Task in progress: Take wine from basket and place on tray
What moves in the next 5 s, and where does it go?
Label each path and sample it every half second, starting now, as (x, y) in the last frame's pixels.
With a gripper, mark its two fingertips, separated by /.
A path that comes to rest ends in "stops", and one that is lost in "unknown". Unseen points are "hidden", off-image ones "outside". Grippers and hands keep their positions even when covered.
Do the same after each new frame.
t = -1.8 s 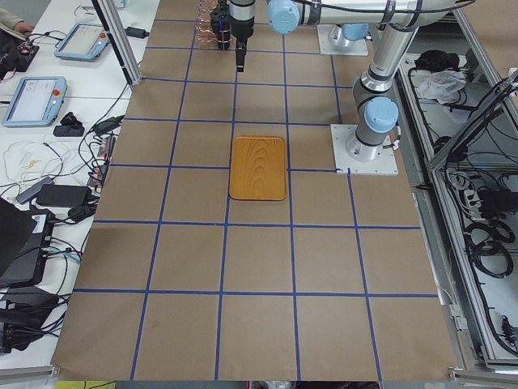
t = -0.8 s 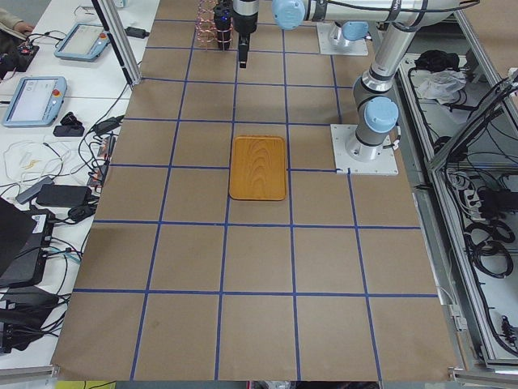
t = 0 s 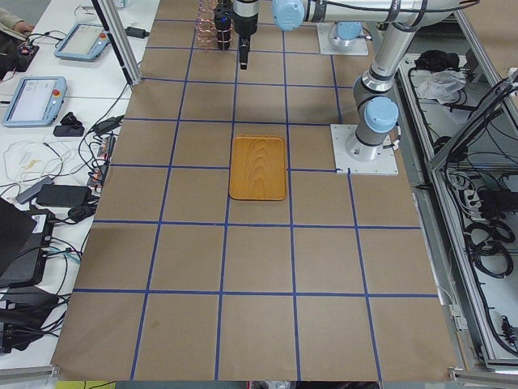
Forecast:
dark wine bottle: (224, 21) (224, 21) (224, 21) (224, 20) (225, 14) (226, 8) (233, 23) (241, 38) (248, 55) (253, 73) (255, 82)
robot's left gripper: (244, 69)/(245, 53) (244, 70)/(246, 53) (244, 70)/(245, 54) (244, 70)/(246, 54) (245, 71)/(246, 54) (245, 71)/(246, 54) (244, 71)/(245, 55) (243, 73)/(244, 57) (242, 76)/(242, 60) (241, 83)/(239, 66) (238, 89)/(235, 70)
robot's right gripper: outside outside outside outside outside outside outside (250, 3)/outside (252, 33)/(254, 28) (257, 53)/(259, 48) (262, 66)/(264, 61)

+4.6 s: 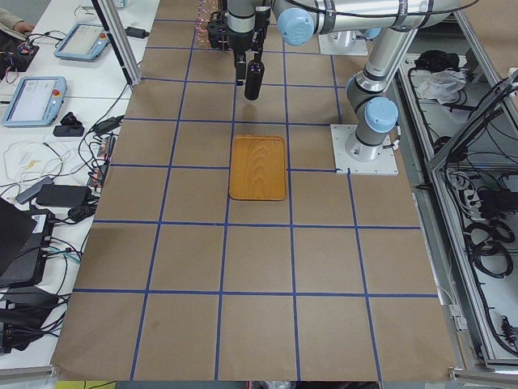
dark wine bottle: (254, 79) (255, 83) (256, 88) stops
robot's left gripper: (240, 85)/(238, 67) (238, 89)/(235, 71) (239, 90)/(236, 71) (240, 89)/(238, 71) (241, 81)/(240, 63) (253, 65)/(253, 48) (257, 66)/(259, 51) (254, 73)/(256, 58) (255, 77)/(257, 62) (255, 79)/(257, 67) (255, 80)/(257, 70)
robot's right gripper: (258, 56)/(260, 52) (262, 68)/(265, 63) (257, 64)/(263, 55) (251, 33)/(258, 23) outside outside outside outside outside stops

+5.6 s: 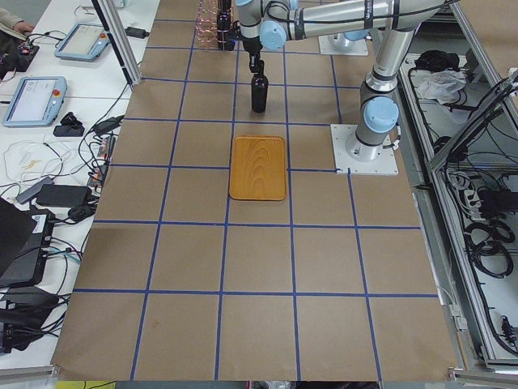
dark wine bottle: (259, 90) (256, 90) (252, 96) (252, 117) (255, 135) (256, 146) (257, 150) stops
robot's left gripper: (257, 77)/(258, 72) (254, 75)/(255, 70) (249, 84)/(250, 78) (249, 103)/(250, 98) (250, 122)/(252, 116) (251, 135)/(253, 128) (253, 138)/(255, 131) (254, 137)/(256, 130) (250, 132)/(256, 114) (250, 106)/(251, 87) (248, 78)/(250, 63)

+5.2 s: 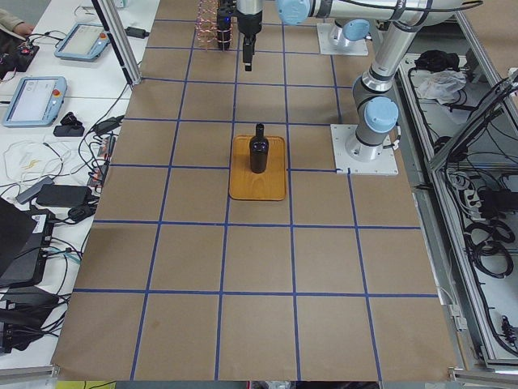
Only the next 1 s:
robot's left gripper: (249, 70)/(252, 55) (258, 59)/(261, 43) (264, 59)/(267, 43)

